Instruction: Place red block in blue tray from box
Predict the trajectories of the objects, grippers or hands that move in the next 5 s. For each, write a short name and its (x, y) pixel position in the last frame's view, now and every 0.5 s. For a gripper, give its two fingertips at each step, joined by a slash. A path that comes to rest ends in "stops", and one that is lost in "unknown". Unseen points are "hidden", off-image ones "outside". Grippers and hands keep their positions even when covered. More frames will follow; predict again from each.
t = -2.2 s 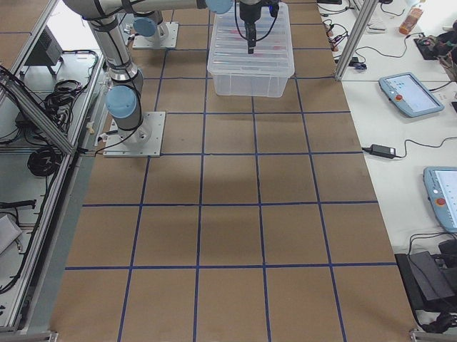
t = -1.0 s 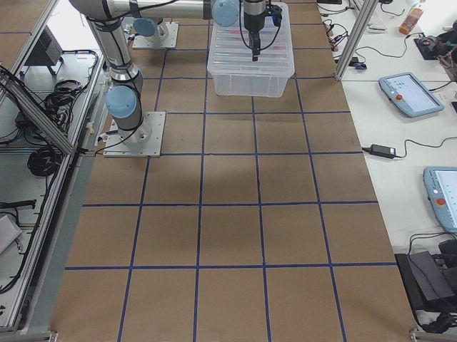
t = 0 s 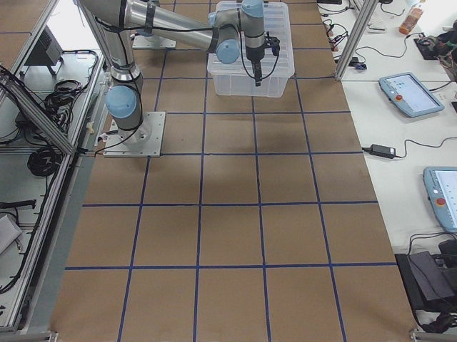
clear plastic box lid: (251, 37) (252, 46) (253, 55) (253, 62) stops
robot's left gripper: outside outside outside outside outside/(249, 7) (251, 9)/(250, 17) (252, 16)/(251, 25) (249, 24)/(250, 32) (247, 30)/(248, 39) (247, 35)/(247, 42) (247, 38)/(248, 42)
robot's right gripper: (255, 74)/(258, 86) (258, 84)/(260, 95) (261, 95)/(262, 107) (261, 103)/(263, 116) (259, 86)/(262, 100) (246, 46)/(249, 61) stops

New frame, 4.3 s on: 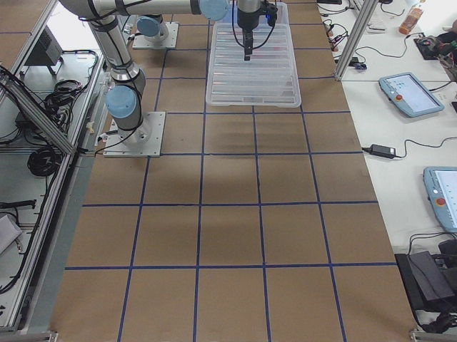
robot's left gripper: (247, 33)/(248, 41) (246, 38)/(247, 43) (249, 37)/(249, 40) (254, 21)/(254, 24) outside/(254, 1) outside outside (249, 3)/(249, 5) (249, 9)/(249, 11) outside outside
robot's right gripper: (245, 46)/(247, 60) (245, 46)/(247, 60) (245, 45)/(246, 59) (245, 44)/(247, 59) (245, 45)/(247, 59) (245, 45)/(247, 59) (245, 45)/(247, 59) (246, 45)/(247, 59) (246, 45)/(247, 59) (246, 45)/(248, 60) (251, 59)/(251, 74)

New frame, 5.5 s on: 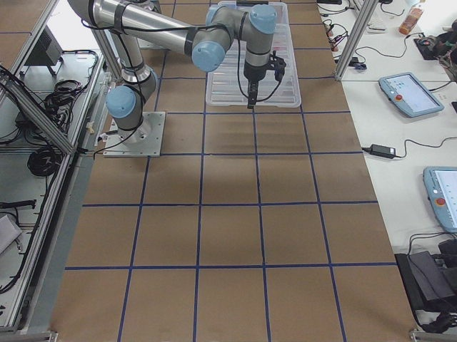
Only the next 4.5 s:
clear plastic box lid: (253, 63) (253, 63) (253, 63) (253, 60) (252, 48) (252, 40) stops
robot's right gripper: (252, 90)/(251, 107) (245, 109)/(245, 125) (245, 109)/(244, 125) (246, 105)/(245, 120) (249, 90)/(247, 105) (247, 78)/(247, 91) (248, 72)/(248, 85) (245, 45)/(245, 59) (246, 42)/(247, 56) (247, 42)/(248, 56)

